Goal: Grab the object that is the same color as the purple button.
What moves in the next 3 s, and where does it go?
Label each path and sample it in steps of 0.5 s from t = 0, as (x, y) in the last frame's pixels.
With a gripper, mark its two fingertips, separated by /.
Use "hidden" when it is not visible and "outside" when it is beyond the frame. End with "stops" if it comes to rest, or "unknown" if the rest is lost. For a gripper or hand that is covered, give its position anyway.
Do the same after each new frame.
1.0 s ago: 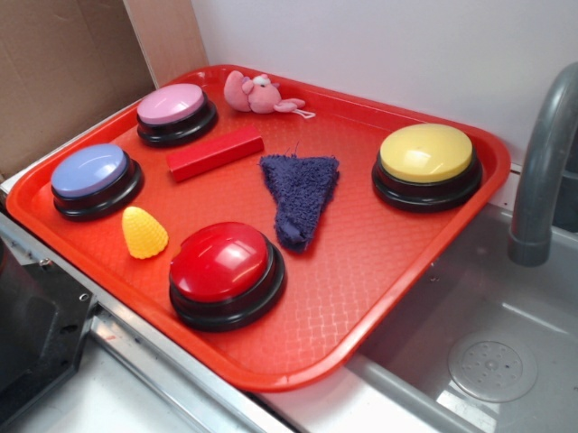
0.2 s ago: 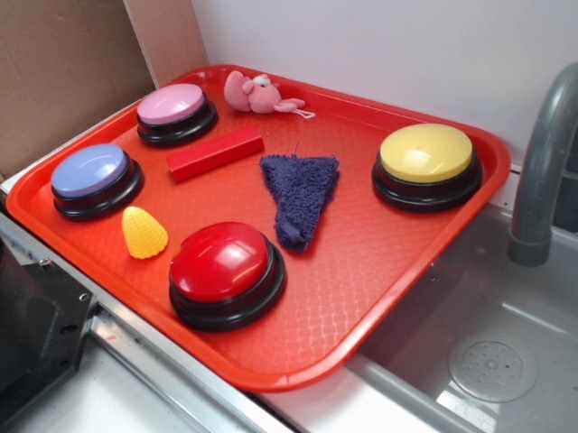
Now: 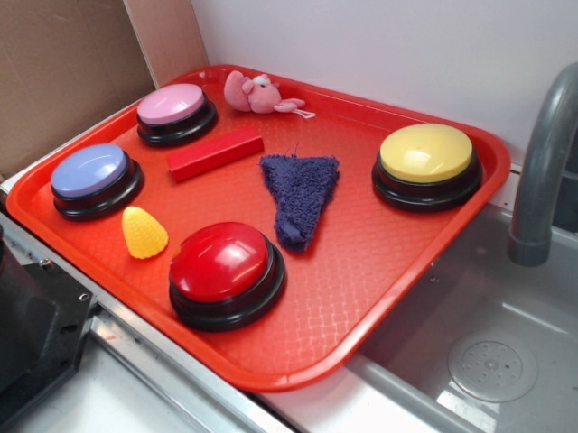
dark purple cloth: (300, 194) (300, 194) (300, 194) (303, 194) (303, 195) (291, 180) (255, 101)
robot's right gripper: outside (234, 98)/(327, 89) (253, 166)/(331, 168) (284, 218)/(355, 226) (292, 225)/(353, 231) (291, 193)/(320, 198) (239, 82)/(261, 84)

